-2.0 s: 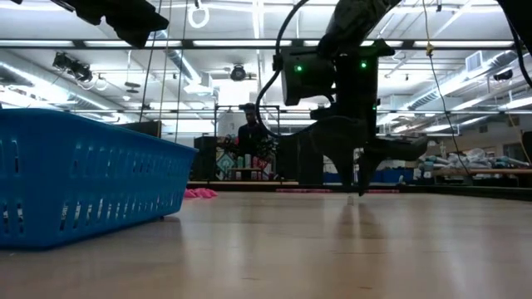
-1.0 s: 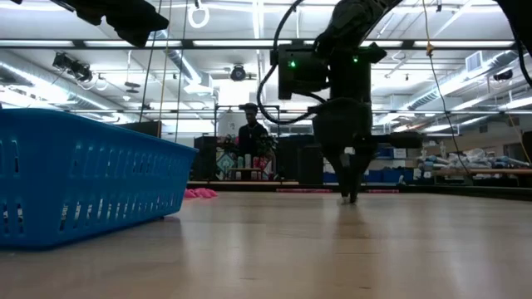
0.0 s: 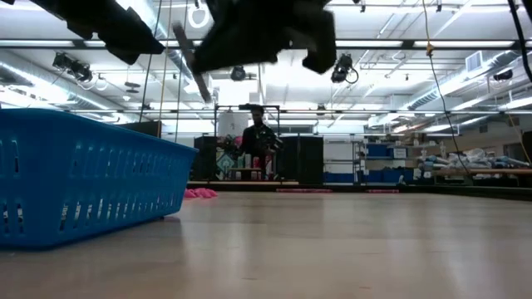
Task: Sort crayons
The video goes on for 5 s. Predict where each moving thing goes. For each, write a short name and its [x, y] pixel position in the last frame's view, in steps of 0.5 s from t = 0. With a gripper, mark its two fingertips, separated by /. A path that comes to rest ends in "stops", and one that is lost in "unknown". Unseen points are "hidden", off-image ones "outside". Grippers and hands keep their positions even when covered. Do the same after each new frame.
robot's left gripper: [162, 50]/[151, 38] [166, 52]/[156, 40] [165, 52]/[156, 40] [165, 53]/[156, 41] [165, 73]/[156, 70] [176, 84]/[167, 86] [184, 88]/[181, 90] stops
robot's right gripper: [196, 67]/[194, 66] [104, 43]/[102, 41] [123, 115]/[118, 110] [130, 110]/[123, 103] [208, 129]/[203, 125] [257, 148]/[256, 142] [298, 149]/[298, 147] [316, 152]/[317, 150] [325, 155]/[325, 153] stops

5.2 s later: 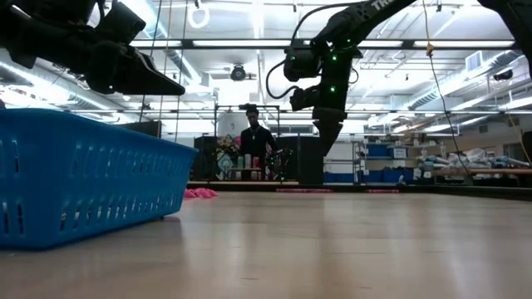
robot's left gripper: [184, 91]/[182, 92] [184, 91]/[182, 91] [185, 91]/[182, 91] [187, 83]/[185, 83] [187, 84]/[185, 84] [186, 85]/[184, 86] [186, 85]/[184, 86] [186, 85]/[184, 86] [186, 85]/[184, 86] [193, 109]/[193, 108] [202, 112]/[203, 112]
robot's right gripper: [322, 155]/[323, 154] [315, 154]/[315, 153] [307, 154]/[308, 154] [283, 169]/[287, 168] [281, 182]/[286, 181] [276, 180]/[285, 179] [279, 178]/[287, 177] [279, 190]/[287, 189] [281, 190]/[287, 190] [272, 155]/[277, 154] [286, 159]/[292, 159]

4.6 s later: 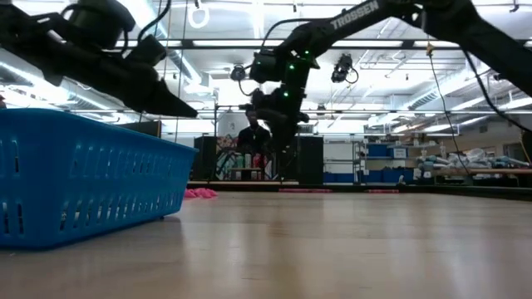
robot's left gripper: [196, 114]/[197, 114] [202, 112]/[203, 112] [202, 111]/[203, 111] stops
robot's right gripper: [275, 152]/[280, 151] [284, 160]/[290, 160] [277, 174]/[284, 173] [279, 174]/[287, 174] [288, 185]/[296, 184] [291, 186]/[298, 186] [289, 192]/[296, 192] [286, 187]/[292, 187] [288, 187]/[294, 186] [290, 193]/[295, 193] [294, 193]/[294, 193]

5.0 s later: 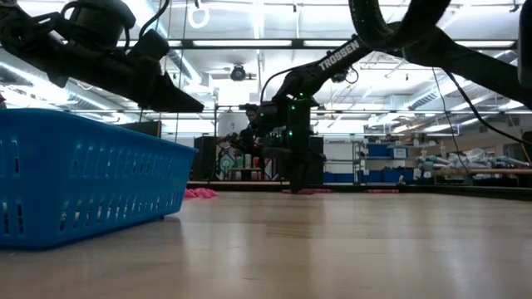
pink crayon: [298, 192] [285, 174] [269, 152] [267, 105] [291, 86] hidden hidden hidden hidden hidden hidden
robot's left gripper: [203, 109]/[204, 107] [202, 110]/[203, 108] [201, 112]/[203, 111] [200, 112]/[203, 111] [203, 102]/[205, 96] [201, 86]/[201, 78] stops
robot's right gripper: [294, 193]/[294, 193] [285, 181]/[285, 181] [270, 152]/[271, 152] [263, 106]/[264, 106] [287, 87]/[288, 87] [358, 55]/[356, 55] outside outside outside outside outside/[516, 109]

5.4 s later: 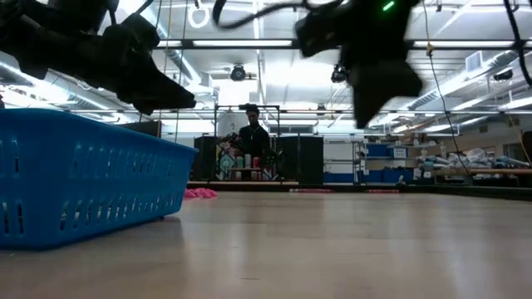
robot's left gripper: [195, 103]/[193, 98] [196, 102]/[195, 99] [196, 116]/[196, 119] [185, 132]/[184, 136] [186, 130]/[186, 133] [190, 120]/[190, 123] [190, 121]/[189, 124] [190, 120]/[190, 123] [191, 118]/[190, 120] [193, 111]/[193, 114] [193, 111]/[193, 114]
robot's right gripper: [365, 126]/[363, 117] [314, 143]/[314, 135] [301, 162]/[305, 158] [302, 166]/[307, 163] [288, 150]/[294, 149] [283, 157]/[288, 156] [293, 173]/[299, 173] [307, 177]/[313, 176] [312, 184]/[318, 183] [310, 192]/[316, 191] [307, 185]/[313, 184]

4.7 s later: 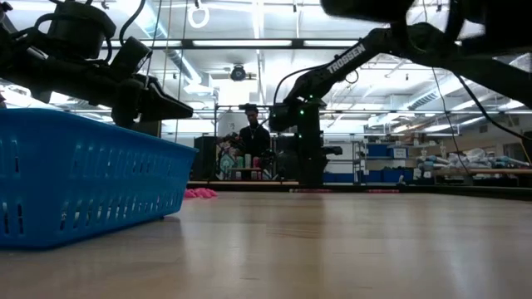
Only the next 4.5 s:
robot's left gripper: [193, 111]/[193, 114] [193, 111]/[193, 114] [193, 112]/[192, 115] [193, 111]/[193, 113] [193, 111]/[193, 112] [193, 110]/[193, 111] [205, 121]/[205, 122] stops
robot's right gripper: [310, 188]/[315, 186] [308, 185]/[313, 183] [310, 173]/[314, 172] [312, 168]/[315, 166] [317, 169]/[320, 167] [305, 180]/[309, 178] [302, 170]/[305, 168] [304, 185]/[311, 184] stops

